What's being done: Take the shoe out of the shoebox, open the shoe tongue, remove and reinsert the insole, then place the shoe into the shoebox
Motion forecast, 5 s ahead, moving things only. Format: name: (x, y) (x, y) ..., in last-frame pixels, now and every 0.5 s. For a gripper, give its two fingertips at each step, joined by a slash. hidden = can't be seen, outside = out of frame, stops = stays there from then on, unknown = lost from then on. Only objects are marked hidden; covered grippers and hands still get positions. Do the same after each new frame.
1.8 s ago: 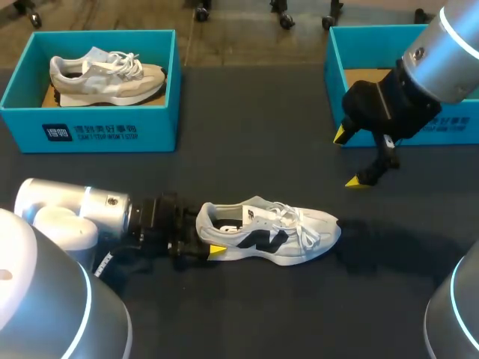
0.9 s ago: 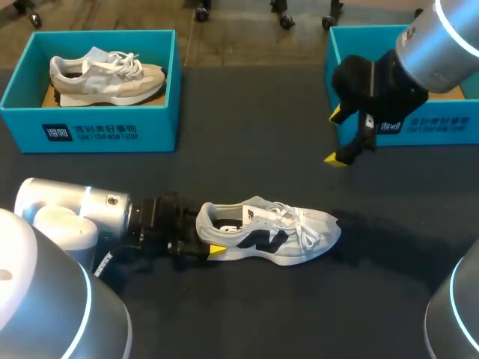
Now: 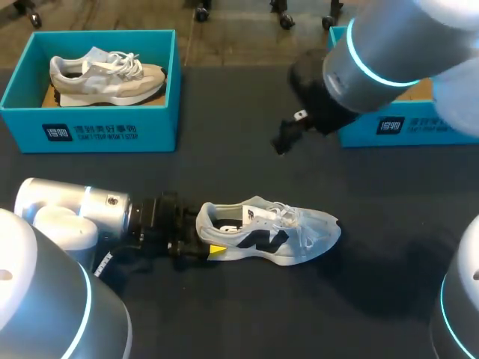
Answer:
robot's right gripper: (280, 152)/(318, 134) (263, 162)/(306, 148) (258, 161)/(301, 147) (258, 170)/(304, 167) (247, 186)/(291, 183) (240, 204)/(282, 196) (239, 215)/(280, 206) (237, 221)/(277, 212) (249, 224)/(287, 215) (266, 215)/(280, 212) (272, 205)/(282, 203)

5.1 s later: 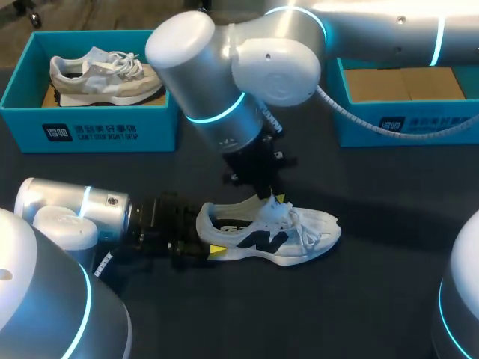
robot's right gripper: (277, 203)/(280, 203) (294, 205)/(296, 205) (314, 208)/(315, 208) (314, 223)/(325, 221) (305, 216)/(342, 207) (301, 189)/(341, 175) (281, 172)/(315, 146) (259, 180)/(279, 146) (251, 185)/(269, 151) (257, 193)/(268, 157) (241, 200)/(244, 176)

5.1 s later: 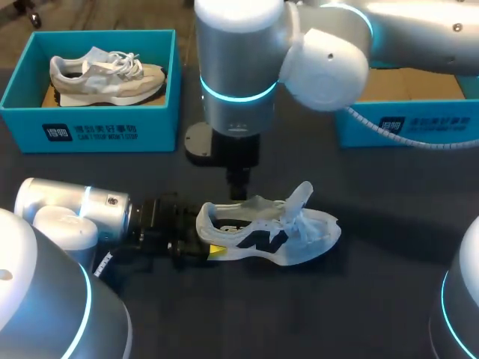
robot's right gripper: (239, 202)/(239, 183) (240, 206)/(240, 206) (247, 221)/(247, 221) (251, 226)/(251, 222) (245, 221)/(245, 221) (240, 228)/(240, 228) (251, 231)/(251, 231) (252, 230)/(253, 217) (250, 231)/(250, 217) (247, 241)/(248, 226) (248, 236)/(248, 235)

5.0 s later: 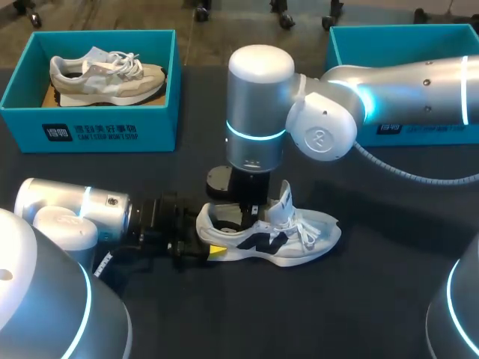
black insole: (268, 234) (268, 233) (266, 227) (256, 216) (249, 212) (245, 212) (240, 212) stops
robot's right gripper: (248, 236)/(248, 235) (251, 228)/(251, 228) (257, 212)/(257, 212) (250, 195)/(250, 195) (228, 193)/(228, 193) (221, 201)/(225, 186) (227, 203)/(233, 178) (229, 203)/(234, 179) (220, 206)/(226, 186) (219, 209)/(221, 201) (215, 212)/(215, 207)

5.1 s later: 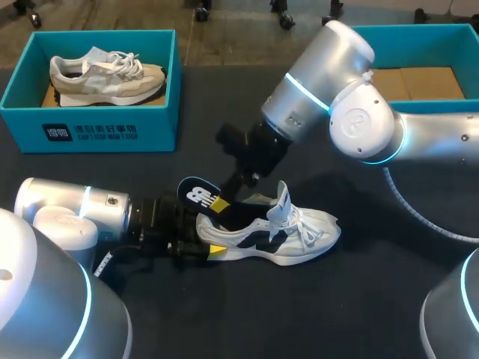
black insole: (238, 211) (228, 191) (224, 172) (218, 157) (222, 150) (226, 137) (230, 125) (238, 112) (247, 104) (256, 100) (273, 100)
robot's right gripper: (214, 211)/(214, 209) (203, 182)/(203, 181) (199, 154)/(199, 153) (194, 140)/(194, 139) (199, 133)/(199, 132) (204, 129)/(204, 129) (207, 102)/(207, 102) (219, 79)/(218, 78) (223, 77)/(223, 76) (236, 71)/(236, 72) (253, 66)/(253, 66)

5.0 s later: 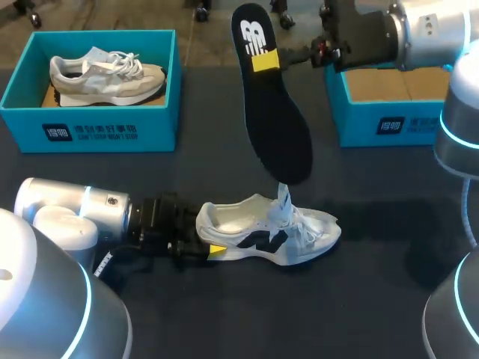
black insole: (273, 100) (272, 113) (277, 123) (283, 133) (283, 133) (282, 131) (281, 129) (275, 130) (270, 131) stops
robot's left gripper: (225, 221)/(225, 249) (225, 221)/(225, 249) (225, 221)/(225, 249) (225, 221)/(225, 249) (225, 221)/(225, 249) (225, 221)/(225, 249) (225, 221)/(225, 249) (225, 221)/(225, 249) (225, 221)/(225, 249) (222, 218)/(221, 250) (209, 212)/(206, 245)
robot's right gripper: (253, 66)/(253, 66) (251, 74)/(251, 74) (255, 72)/(255, 72) (268, 84)/(269, 84) (268, 102)/(268, 103) (266, 105)/(266, 105) (265, 90)/(265, 90) (257, 85)/(257, 85) (253, 88)/(253, 88) stops

